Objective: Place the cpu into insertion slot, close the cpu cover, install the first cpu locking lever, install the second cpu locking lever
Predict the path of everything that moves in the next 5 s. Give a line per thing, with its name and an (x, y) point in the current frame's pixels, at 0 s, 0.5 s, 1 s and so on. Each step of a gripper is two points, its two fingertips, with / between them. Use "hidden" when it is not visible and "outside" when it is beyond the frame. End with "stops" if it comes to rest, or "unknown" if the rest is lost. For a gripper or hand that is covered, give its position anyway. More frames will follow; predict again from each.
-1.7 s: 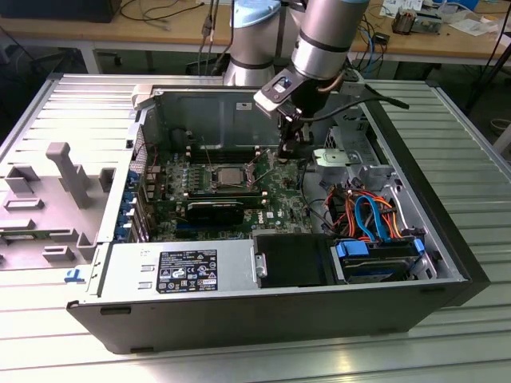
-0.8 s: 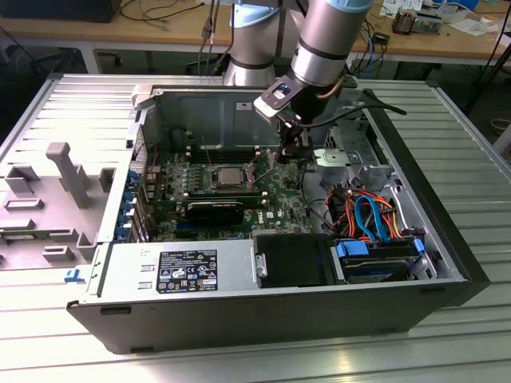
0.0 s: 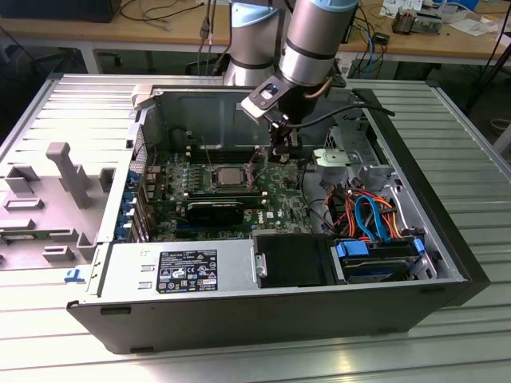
metal CPU socket cover: (257, 164) (253, 163) (248, 164) (244, 166) (239, 169) (235, 172) (232, 174) stops
gripper: (272, 160)/(272, 160) (262, 160)/(262, 160) (255, 160)/(255, 160) (248, 160)/(248, 160) (239, 162)/(239, 161) (231, 169)/(231, 168) (228, 173)/(228, 173) (224, 175)/(224, 175) stops

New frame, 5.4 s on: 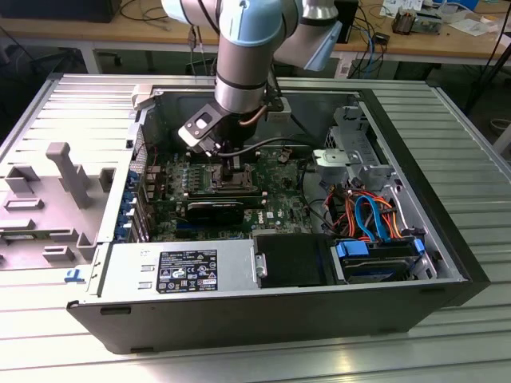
gripper: (227, 178)/(227, 178) (228, 174)/(228, 174) (231, 173)/(231, 173) (236, 172)/(236, 171) stops

